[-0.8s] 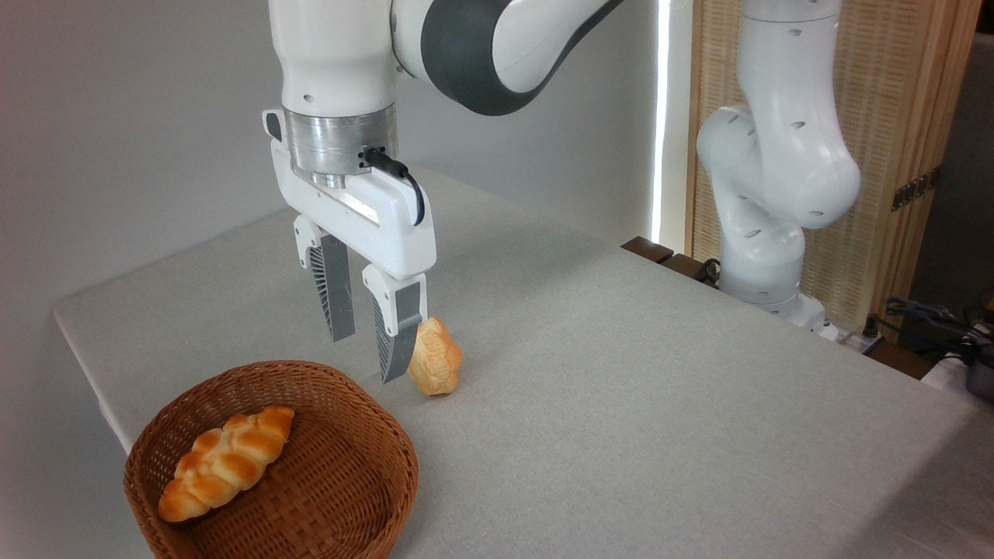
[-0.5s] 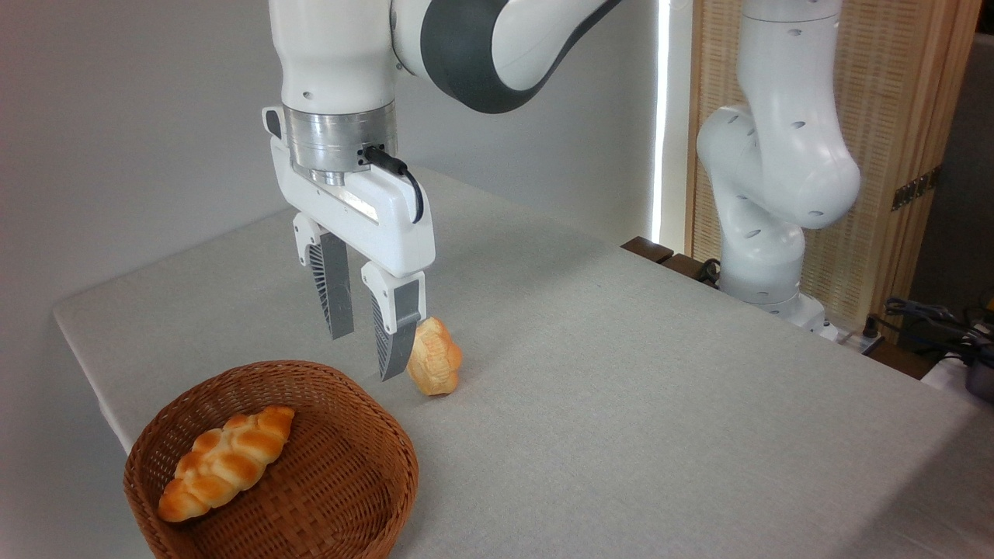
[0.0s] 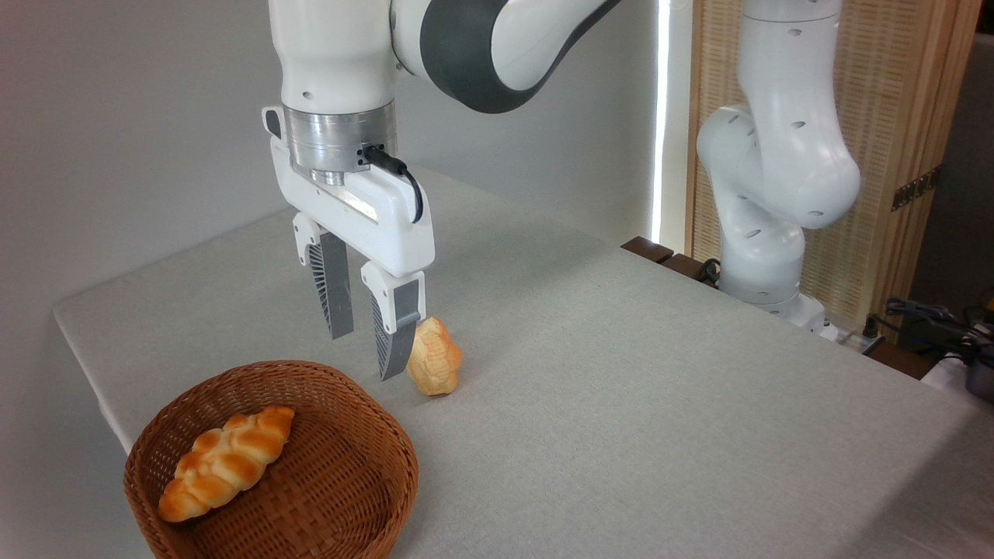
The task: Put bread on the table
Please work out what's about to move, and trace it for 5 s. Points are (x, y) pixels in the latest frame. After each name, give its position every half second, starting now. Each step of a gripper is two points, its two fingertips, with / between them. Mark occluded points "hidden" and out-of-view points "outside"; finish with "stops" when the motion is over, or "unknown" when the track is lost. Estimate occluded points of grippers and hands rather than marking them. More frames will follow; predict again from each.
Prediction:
robot gripper: (343, 335)/(391, 377) (343, 335)/(391, 377) (342, 335)/(391, 377) (340, 335)/(390, 377) (340, 335)/(390, 377) (339, 334)/(389, 376) (336, 333)/(386, 375) (272, 358)/(332, 398) (203, 392)/(270, 432) (196, 415)/(257, 456) (206, 429)/(262, 469)

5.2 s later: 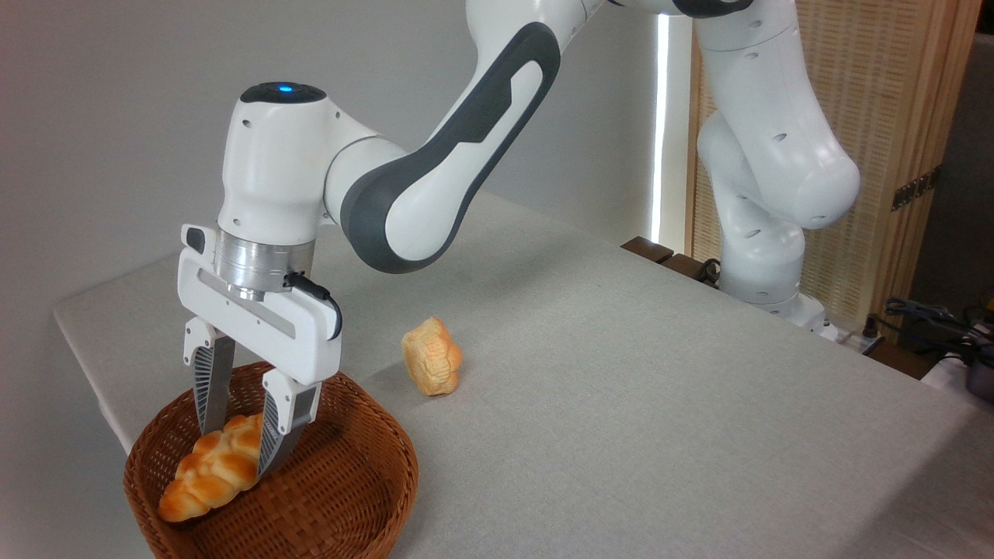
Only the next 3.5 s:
braided golden bread loaf: (225, 463) (225, 463) (220, 462) (230, 451) (318, 419) (386, 407) (454, 396) (495, 390)
robot gripper: (211, 436)/(266, 475) (216, 435)/(266, 475) (221, 434)/(261, 468) (235, 416)/(274, 447) (313, 381)/(356, 406) (366, 362)/(411, 394) (419, 344)/(466, 382) (450, 332)/(499, 374)

